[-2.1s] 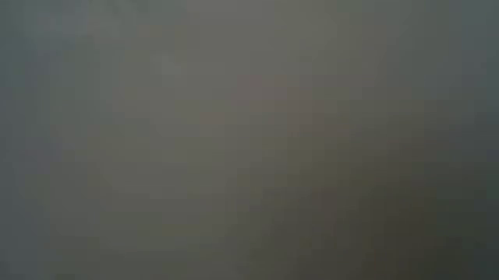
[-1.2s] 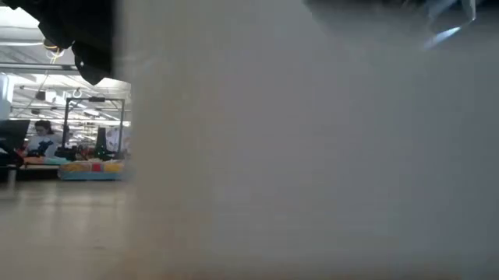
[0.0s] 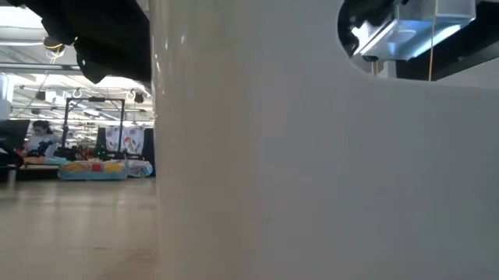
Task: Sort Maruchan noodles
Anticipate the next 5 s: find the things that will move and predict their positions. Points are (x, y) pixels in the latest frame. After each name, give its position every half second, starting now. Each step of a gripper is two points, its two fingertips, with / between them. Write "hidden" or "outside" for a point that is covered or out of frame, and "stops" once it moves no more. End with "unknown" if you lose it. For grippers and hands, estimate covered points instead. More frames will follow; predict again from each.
robot's left gripper: (177, 81)/(179, 67) outside outside outside outside outside outside outside outside outside outside
robot's right gripper: (294, 29)/(289, 54) (320, 36)/(309, 58) (323, 47)/(308, 63) (326, 53)/(311, 67) (326, 53)/(311, 68) (324, 55)/(309, 67) (323, 54)/(309, 67) (324, 51)/(310, 66) (325, 52)/(310, 66) (325, 53)/(310, 67) (329, 66)/(314, 79)

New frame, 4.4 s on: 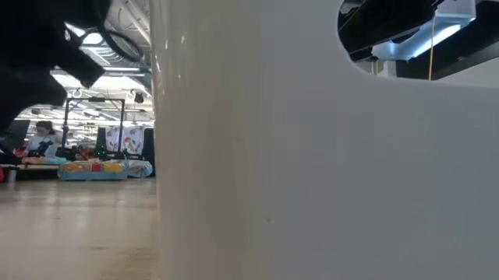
red and yellow ramen packet: (0, 175) hidden hidden hidden (70, 8) hidden hidden hidden hidden hidden hidden
robot's left gripper: outside outside outside outside (54, 36)/(51, 26) outside outside outside outside outside outside
robot's right gripper: (325, 52)/(310, 67) (328, 66)/(314, 79) (329, 66)/(314, 78) (336, 52)/(320, 67) (400, 33)/(373, 53) outside outside outside outside outside outside

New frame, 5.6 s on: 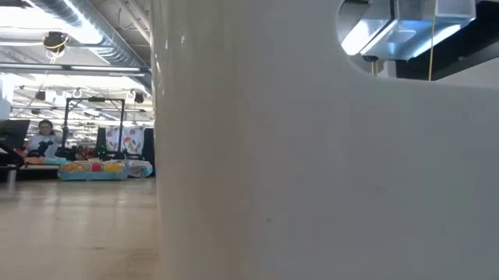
red and yellow ramen packet: hidden hidden (283, 10) (277, 19) hidden hidden hidden hidden hidden hidden hidden
robot's left gripper: outside outside outside (238, 19)/outside (245, 34)/outside (246, 22)/(248, 4) outside outside outside stops
robot's right gripper: outside outside outside outside/(281, 5) outside outside outside outside outside outside outside

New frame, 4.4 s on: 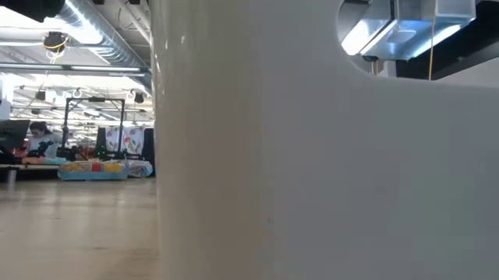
white plastic bin: (363, 140) (363, 140) (363, 140) (363, 140) (363, 140) (364, 140) (359, 141) (350, 141) stops
red and yellow ramen packet: hidden hidden hidden (295, 54) (296, 96) (292, 123) (290, 140) (285, 146) (280, 152) (277, 156) (277, 156)
robot's left gripper: outside outside outside (158, 21)/outside (161, 21)/outside (162, 22)/outside (162, 21)/outside (162, 20)/outside (162, 20)/outside (165, 19)/outside (182, 41)/(180, 13)
robot's right gripper: outside outside outside outside (296, 33)/(289, 46) (285, 71)/(279, 79) (286, 97)/(275, 107) (257, 62)/(250, 75) (251, 74)/(249, 76) (268, 31)/(256, 42) outside/(297, 17)

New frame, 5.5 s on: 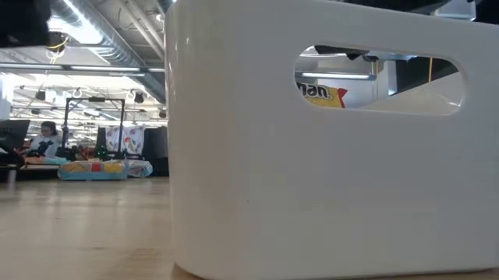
white plastic bin: (348, 142) (348, 142) (339, 142) (281, 153) stops
red and yellow ramen packet: (277, 156) (277, 156) (292, 156) (276, 154) stops
robot's left gripper: (42, 43)/outside (169, 107)/(163, 68) (205, 161)/(214, 143) (179, 142)/(188, 130) outside outside outside outside outside outside outside
robot's right gripper: (351, 17)/(322, 45) (424, 81)/(378, 105) (389, 148)/(355, 157) (349, 145)/(335, 146) (359, 102)/(340, 113) (395, 52)/(358, 80) outside/(366, 56) outside/(335, 1) outside outside/(144, 19) (20, 56)/(84, 86)

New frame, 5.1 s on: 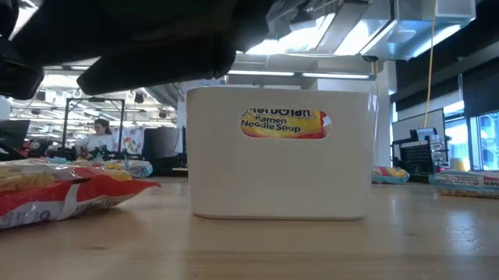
white plastic bin: (281, 154) (282, 154) (284, 154) (286, 154) (291, 154) (296, 154) (299, 154) stops
red and yellow ramen packet: (45, 192) (47, 191) (49, 190) (56, 180) (81, 135) (106, 91) (120, 56) (120, 36) (139, 16) (188, 8) (273, 45)
robot's left gripper: outside outside outside outside outside (70, 23)/(70, 23) (93, 10)/(93, 10) outside outside outside outside
robot's right gripper: (22, 56)/(84, 85) (20, 96)/(81, 110) (22, 99)/(81, 110) (49, 78)/(98, 98) outside outside/(150, 11) outside/(171, 55) outside/(139, 45) outside/(125, 19) outside (287, 28)/(281, 37)

